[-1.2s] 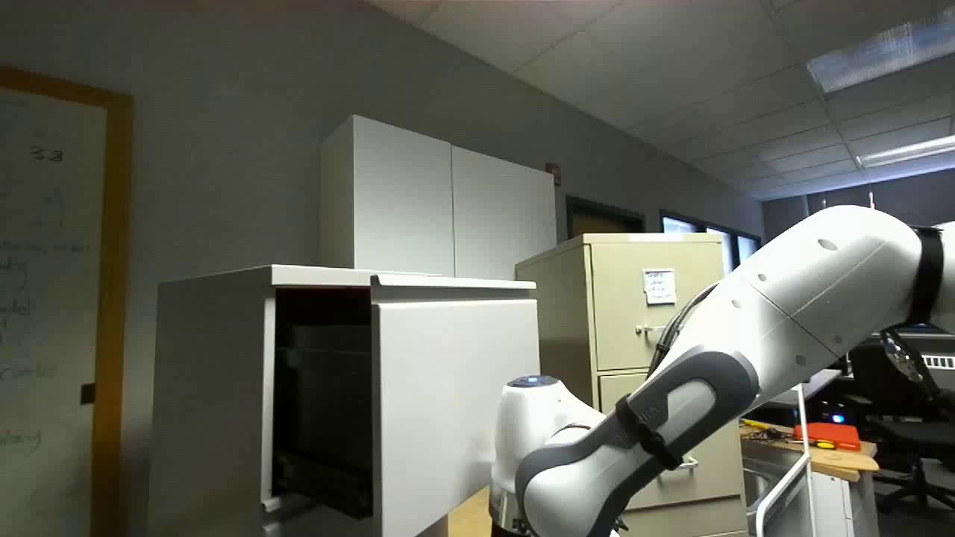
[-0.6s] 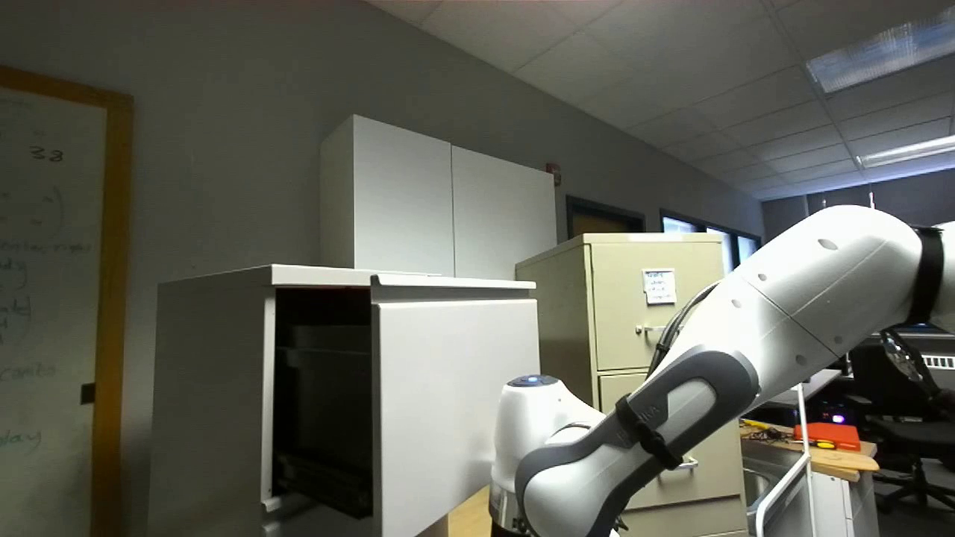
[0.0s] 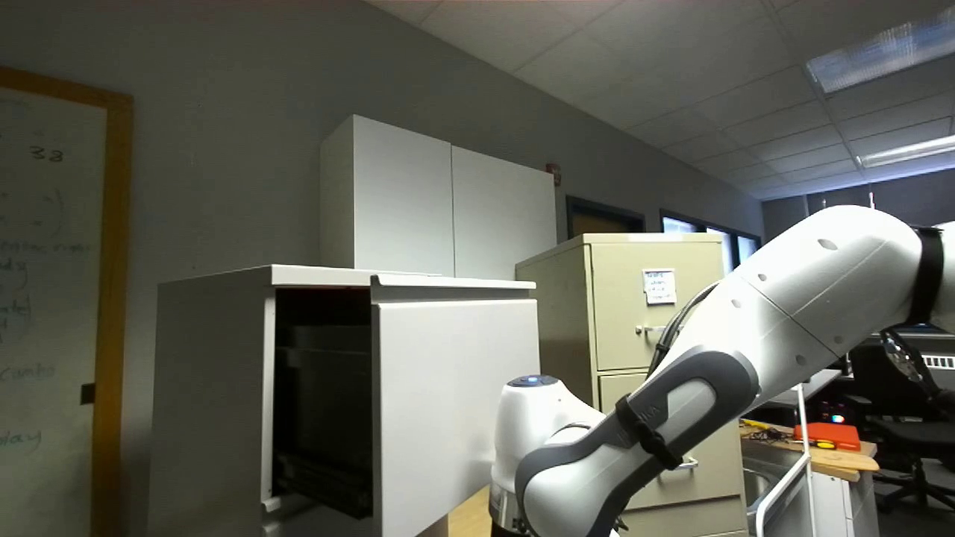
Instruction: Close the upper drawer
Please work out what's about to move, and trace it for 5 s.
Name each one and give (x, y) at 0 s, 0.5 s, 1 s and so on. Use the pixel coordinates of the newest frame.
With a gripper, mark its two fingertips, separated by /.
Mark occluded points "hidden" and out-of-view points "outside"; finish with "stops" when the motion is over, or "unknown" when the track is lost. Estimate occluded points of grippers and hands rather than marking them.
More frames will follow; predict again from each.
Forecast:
white cabinet drawer: (406, 395) (406, 395) (406, 395) (406, 395) (406, 395) (406, 395) (406, 395) (406, 395) (400, 395) (388, 392) (372, 388)
gripper: outside outside outside outside outside outside (561, 509)/(550, 513) (518, 457)/(517, 457) (493, 416)/(493, 416) (468, 393)/(468, 394) (430, 374)/(430, 375)

